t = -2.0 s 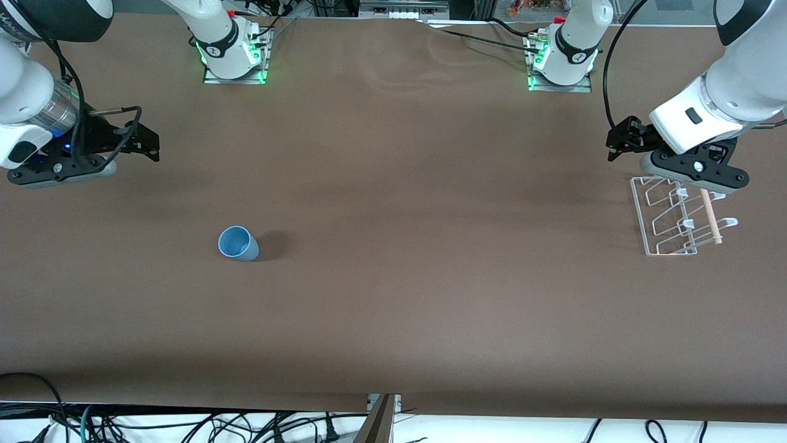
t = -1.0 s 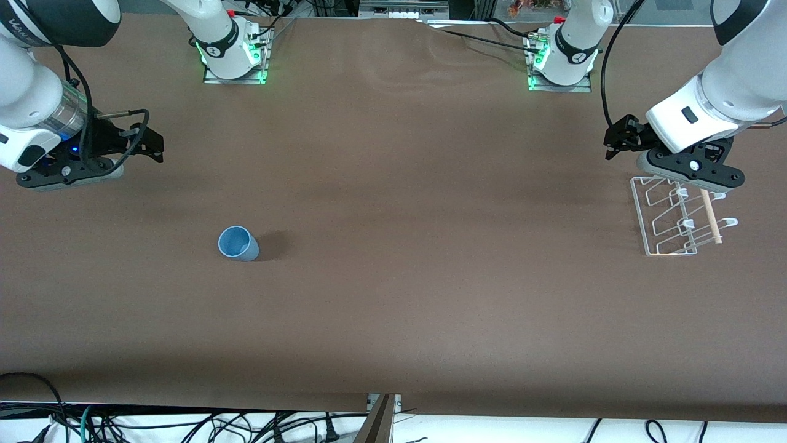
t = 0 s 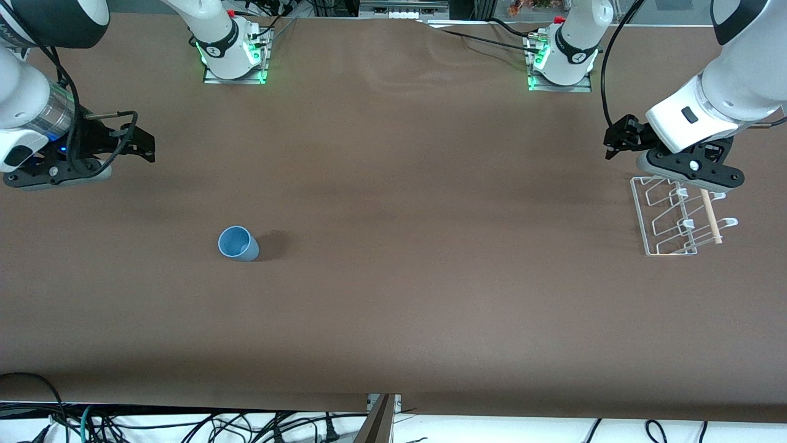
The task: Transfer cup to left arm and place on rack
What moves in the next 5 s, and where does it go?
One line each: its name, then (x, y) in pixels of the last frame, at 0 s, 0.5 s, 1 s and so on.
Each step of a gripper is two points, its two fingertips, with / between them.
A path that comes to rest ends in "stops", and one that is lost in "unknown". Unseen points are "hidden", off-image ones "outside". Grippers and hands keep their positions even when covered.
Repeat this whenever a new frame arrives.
blue plastic cup: (239, 244) (239, 244) (239, 244) (239, 244) (239, 244) (239, 244) (239, 244) (241, 245) (251, 245) (311, 237) (394, 211)
robot's left gripper: (609, 155)/(658, 169) (609, 155)/(658, 169) (609, 155)/(658, 169) (609, 154)/(658, 168) (609, 153)/(658, 168) (609, 153)/(658, 168) (609, 154)/(658, 168) (610, 154)/(659, 168) (610, 154)/(659, 168) (610, 154)/(659, 168) (578, 147)/(621, 166)
robot's right gripper: (101, 165)/(150, 158) (100, 165)/(149, 159) (130, 198)/(174, 191) (163, 244)/(201, 239) (182, 246)/(218, 242) (193, 246)/(227, 241) (203, 245)/(227, 241) (223, 242)/(225, 242) (234, 243)/(236, 244) (292, 231)/(294, 232) (375, 202)/(376, 203)

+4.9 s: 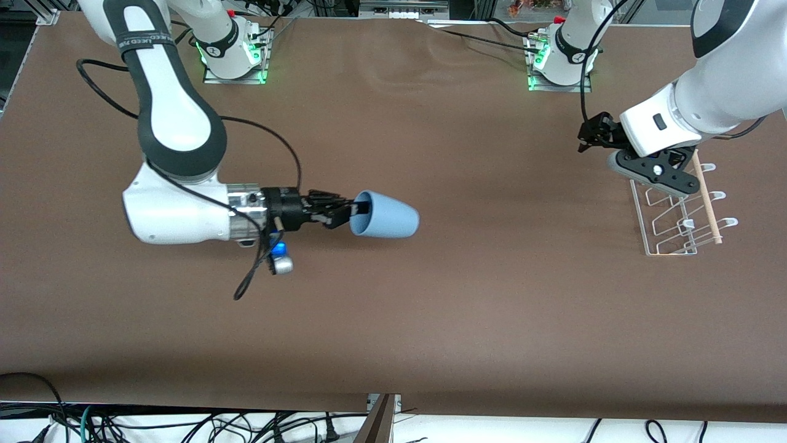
blue plastic cup: (385, 215) (469, 177) (480, 172) (487, 171) (488, 173) (493, 174) (539, 181) (596, 191) (688, 199) (698, 206) (706, 208)
robot's left gripper: (583, 148)/(626, 166) (548, 146)/(579, 181) (511, 140)/(523, 186) (502, 153)/(510, 200) (484, 162)/(489, 196) (488, 162)/(493, 197) (526, 168)/(532, 201) (591, 177)/(602, 208) (686, 180)/(702, 211) (697, 191)/(714, 220) (704, 194)/(727, 220)
robot's right gripper: (366, 206)/(367, 207) (452, 167)/(453, 168) (468, 156)/(470, 157) (469, 160)/(470, 161) (470, 163)/(472, 164) (460, 163)/(471, 174) (351, 198)/(374, 214) (233, 225)/(262, 239) (169, 222)/(203, 237) (106, 185)/(145, 194) (71, 157)/(115, 159)

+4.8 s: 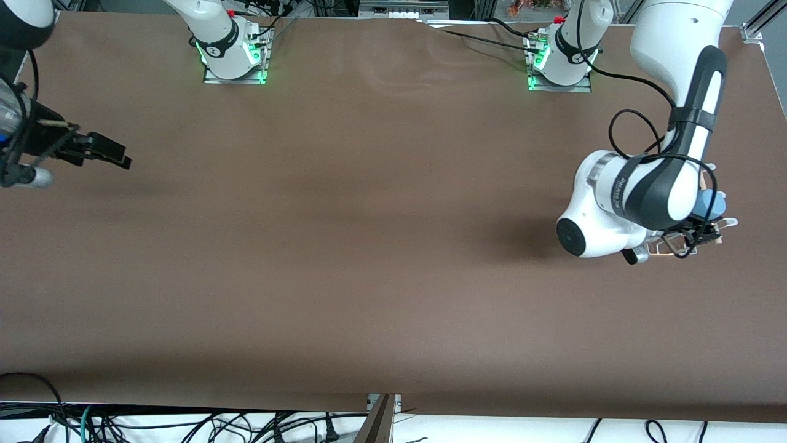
blue plastic cup: (703, 207) (711, 210) (715, 213) (721, 215) (716, 217) hidden hidden hidden (669, 229) stops
robot's left gripper: (699, 191)/(719, 218) (707, 196)/(729, 221) (703, 193)/(724, 217) (720, 199)/(742, 223) (715, 201)/(737, 225) (704, 196)/(731, 227) (690, 191)/(727, 219) (683, 176)/(736, 197) (626, 200)/(676, 215) (622, 179)/(670, 185) unknown
robot's right gripper: (84, 162)/(127, 165) (76, 163)/(119, 165) (77, 170)/(121, 171) (77, 170)/(121, 171) (78, 171)/(122, 172) (84, 172)/(128, 173) (85, 172)/(129, 173) (90, 173)/(133, 174) (98, 175)/(142, 175) (99, 175)/(143, 175) unknown

